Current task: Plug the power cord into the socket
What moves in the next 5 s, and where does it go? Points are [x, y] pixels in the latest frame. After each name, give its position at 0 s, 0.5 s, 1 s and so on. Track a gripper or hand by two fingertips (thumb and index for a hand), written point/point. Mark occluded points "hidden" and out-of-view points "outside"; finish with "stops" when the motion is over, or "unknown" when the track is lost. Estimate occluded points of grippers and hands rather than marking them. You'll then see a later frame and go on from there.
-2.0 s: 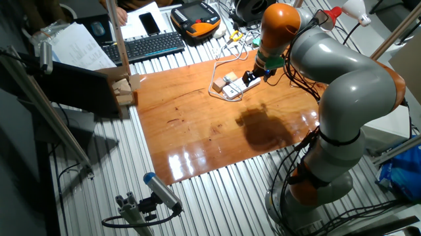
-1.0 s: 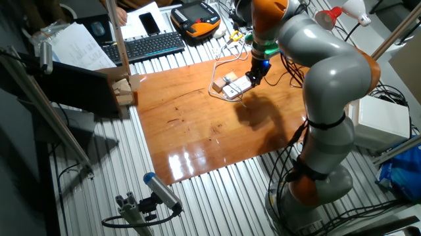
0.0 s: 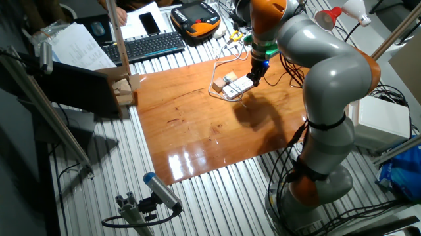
gripper: [255, 86]/[255, 86] [254, 86]/[254, 86] [254, 86]/[254, 86] [254, 86]/[254, 86] [247, 83]/[249, 82] [240, 81]/[241, 80] [240, 81]/[240, 81] [238, 80]/[239, 79] [229, 77]/[236, 74] [225, 77]/[232, 73] [224, 79]/[230, 74]

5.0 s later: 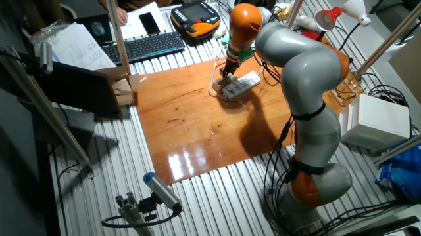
white power cord plug: [227, 80] [227, 80] [227, 80] [227, 80] [227, 80] [227, 80] [227, 80] [231, 78] [237, 78] [243, 79] [243, 81]
gripper: [224, 79]/[230, 74] [224, 79]/[230, 75] [224, 81]/[230, 77] [224, 81]/[228, 78] [224, 81]/[228, 78] [224, 81]/[228, 79] [224, 81]/[227, 79] [228, 78]/[231, 76] [235, 79]/[238, 77] [241, 79]/[244, 78] [242, 81]/[245, 79]

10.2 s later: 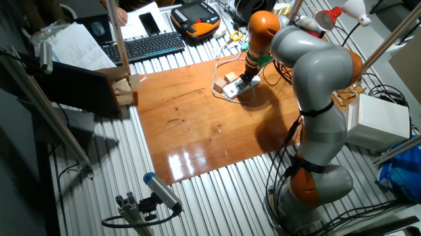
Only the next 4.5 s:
human hand: [126, 18]/[125, 24] [126, 18]/[125, 24] [126, 18]/[125, 24] [126, 18]/[125, 24] [126, 18]/[125, 24] [126, 18]/[125, 24] [126, 18]/[125, 24] [126, 18]/[125, 24] [130, 16]/[129, 24] [151, 22]/[151, 30]
gripper: [245, 84]/[248, 82] [244, 84]/[247, 82] [244, 84]/[246, 82] [243, 86]/[246, 84] [243, 85]/[246, 84] [242, 86]/[245, 84] [241, 86]/[247, 83] [243, 85]/[248, 83] [252, 78]/[252, 78] [255, 72]/[255, 72]

